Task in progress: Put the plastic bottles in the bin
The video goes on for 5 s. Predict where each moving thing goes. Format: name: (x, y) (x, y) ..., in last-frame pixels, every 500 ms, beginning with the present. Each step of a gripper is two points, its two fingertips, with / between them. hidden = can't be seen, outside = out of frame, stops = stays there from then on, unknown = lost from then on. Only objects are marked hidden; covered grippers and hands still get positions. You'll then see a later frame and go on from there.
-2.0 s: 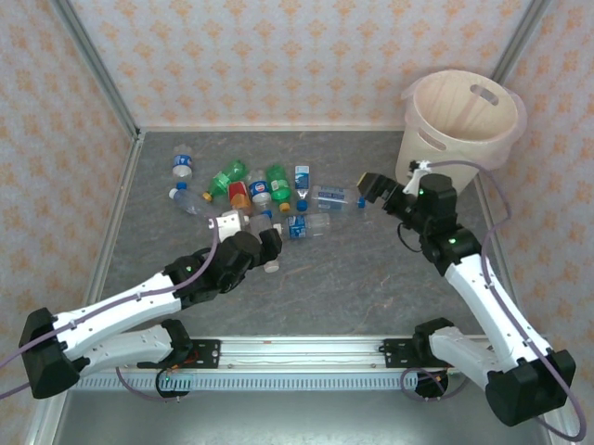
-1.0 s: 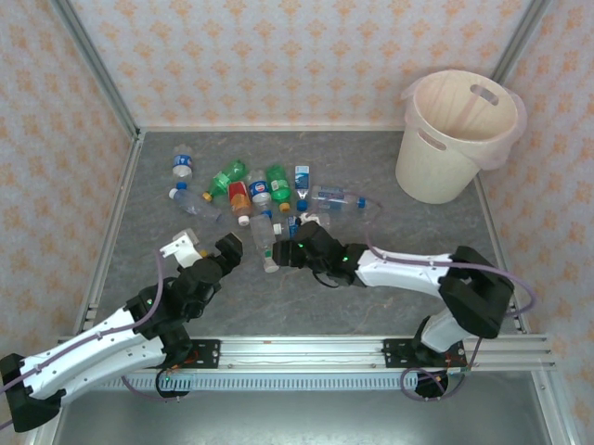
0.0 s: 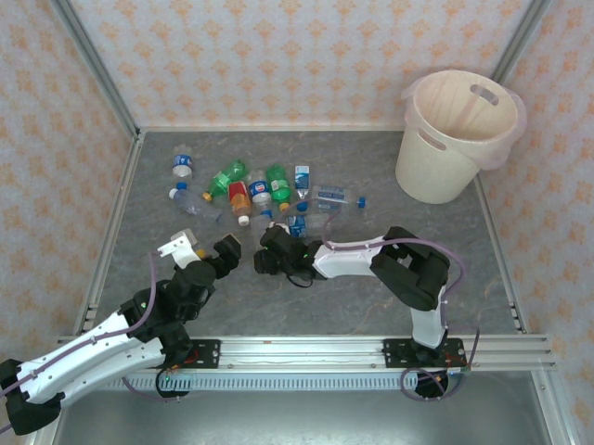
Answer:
clear bottle with green label: (264, 241) (277, 224) (291, 206) (333, 179) (411, 119) (470, 82) (484, 95) (464, 117) hidden hidden hidden
robot's left gripper: (203, 250)/(230, 236) (202, 246)/(229, 232) (213, 233)/(242, 222) (248, 218)/(277, 215) (264, 213)/(291, 213) (267, 212)/(292, 212) (268, 216)/(293, 217) (267, 217)/(292, 217) (253, 219)/(283, 216) (247, 223)/(276, 216) (229, 228)/(257, 218)
robot's right gripper: (259, 261)/(273, 260) (260, 262)/(271, 261) (274, 236)/(286, 235) (319, 204)/(331, 207) (385, 143)/(395, 150) (441, 94)/(450, 104) (465, 93)/(471, 105) (464, 83)/(477, 106) (443, 82)/(466, 110) (359, 136)/(388, 149) (299, 184)/(332, 179)

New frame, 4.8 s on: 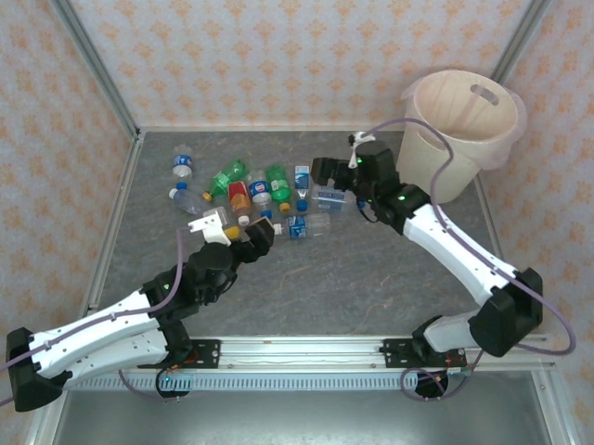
blue-label bottle with white cap: (305, 226) (305, 226) (305, 226) (306, 231) (307, 236) (306, 237) (303, 232) (318, 202) (380, 145) (435, 111) (437, 119)
robot's left gripper: (237, 227)/(266, 219) (223, 229)/(251, 219) (220, 232)/(248, 222) (219, 232)/(247, 222) (219, 233)/(247, 222) (220, 233)/(247, 223) (222, 233)/(249, 224) (225, 230)/(254, 224) (243, 221)/(272, 218) (248, 216)/(278, 214) (257, 216)/(287, 215)
robot's right gripper: (318, 163)/(351, 166) (289, 211)/(318, 198) (289, 223)/(316, 207) (285, 238)/(309, 220) (290, 247)/(312, 231) (289, 253)/(310, 238) (292, 250)/(307, 239) (296, 215)/(313, 210) (360, 135)/(379, 140) (449, 88)/(462, 104) (479, 78)/(491, 98)

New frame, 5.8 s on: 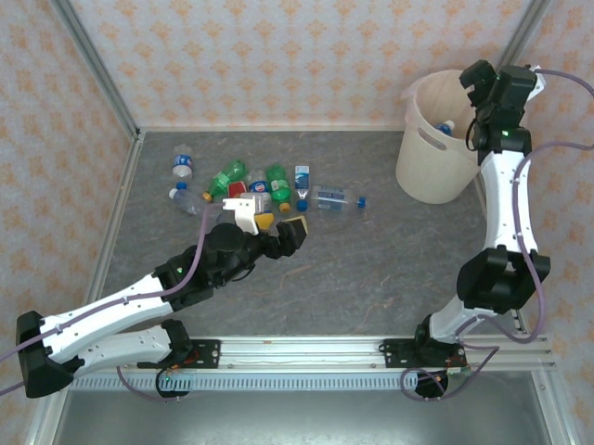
clear bottle with blue lettering and blue cap: (336, 199) (336, 199) (336, 199) (336, 200) (336, 204) (337, 209) (340, 208) (339, 208) (339, 206) (344, 196) (368, 159)
robot's left gripper: (273, 215)/(302, 218) (252, 211)/(283, 205) (249, 215)/(278, 207) (249, 215)/(279, 208) (249, 218)/(279, 211) (251, 219)/(281, 212) (255, 220)/(284, 214) (257, 221)/(286, 215) (259, 222)/(289, 217) (261, 223)/(291, 218) (266, 217)/(296, 214)
robot's right gripper: (477, 72)/(498, 103) (413, 84)/(440, 107) (337, 152)/(368, 161) (322, 183)/(350, 188) (321, 191)/(348, 196) (322, 215)/(350, 219) (328, 224)/(351, 228) (332, 227)/(346, 230) (332, 229)/(344, 232) (338, 222)/(345, 223) (355, 193)/(363, 196)

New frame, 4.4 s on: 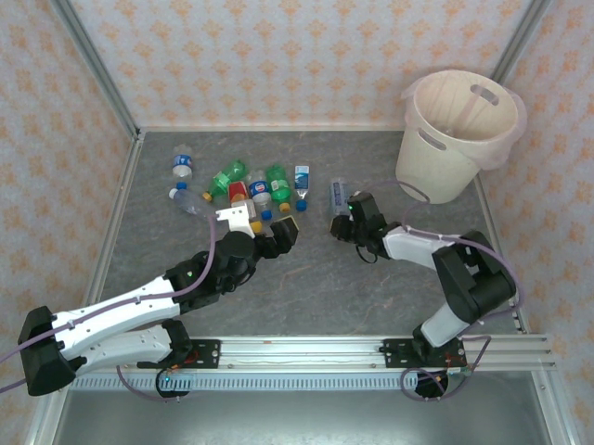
clear bottle with blue lettering and blue cap: (341, 202) (362, 170) (395, 118) (459, 89) (468, 83) (436, 115) hidden hidden hidden hidden hidden
robot's left gripper: (260, 223)/(291, 218) (264, 219)/(295, 217) (267, 207)/(297, 206) (273, 184)/(308, 187) (276, 173)/(313, 176) (275, 169)/(311, 172) (274, 173)/(309, 172) (221, 189)/(253, 174) (195, 212)/(217, 189) (197, 224)/(217, 203) (199, 223)/(218, 204)
robot's right gripper: (336, 226)/(344, 228) (351, 202)/(359, 204) (377, 150)/(386, 154) (429, 118)/(436, 124) (442, 97)/(448, 105) (436, 91)/(451, 110) (409, 123)/(431, 145) (372, 163)/(396, 176) (373, 172)/(397, 180) stops

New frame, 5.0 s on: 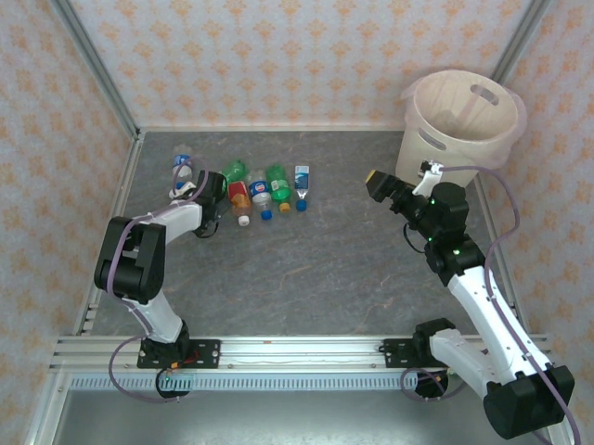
unlabelled clear bottle with white cap: (196, 205) (196, 204) (196, 205) (184, 192) (225, 171) (272, 172) (300, 183) (305, 184) (316, 180) (354, 156) (427, 110)
robot's left gripper: (199, 223)/(218, 204) (201, 220)/(217, 204) (202, 220)/(214, 208) (196, 208)/(209, 196) (228, 198)/(247, 194) (266, 198)/(286, 204) (284, 207)/(303, 216) (289, 211)/(307, 221) (281, 207)/(313, 224) (257, 195)/(298, 206) (241, 201)/(282, 210)
robot's right gripper: (372, 173)/(396, 182) (372, 173)/(396, 182) (372, 173)/(396, 182) (369, 173)/(393, 182) (364, 161)/(388, 169) (344, 149)/(361, 153) (305, 160)/(319, 160) (305, 161)/(316, 161) (310, 158)/(316, 159) (370, 120)/(377, 123) (475, 79)/(480, 87)

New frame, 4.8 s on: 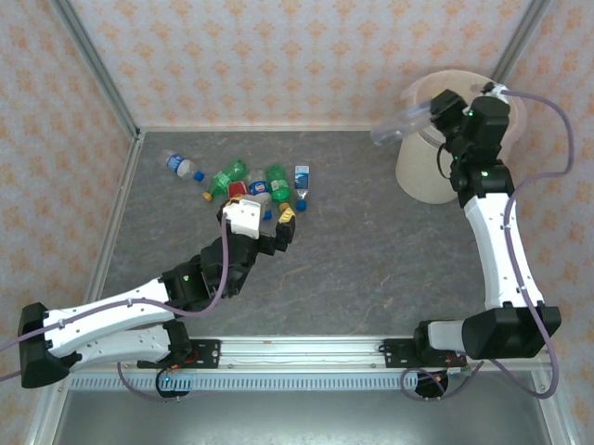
unlabelled clear bottle with white cap: (407, 122) (459, 92) hidden hidden (464, 139) stops
small Pepsi bottle with blue cap: (180, 165) (180, 165) (180, 165) (180, 165) (180, 165) (180, 165) (180, 165) (179, 164) (178, 161) (176, 158) (198, 149)
robot's left gripper: (246, 199)/(287, 208) (239, 204)/(279, 213) (239, 206)/(279, 214) (232, 203)/(271, 208) (211, 194)/(249, 188) (177, 191)/(204, 171) (184, 179)/(200, 161) (190, 181)/(204, 164) (193, 184)/(205, 170) (192, 182)/(198, 177) (202, 162)/(209, 156)
robot's right gripper: (441, 95)/(446, 102) (503, 72)/(509, 80) (473, 71)/(493, 89) (436, 63)/(468, 85) (384, 99)/(417, 114) (348, 151)/(379, 157) (351, 159)/(382, 162) (351, 161)/(381, 163) (350, 161)/(381, 164) (350, 161)/(380, 164) (353, 164)/(382, 170)

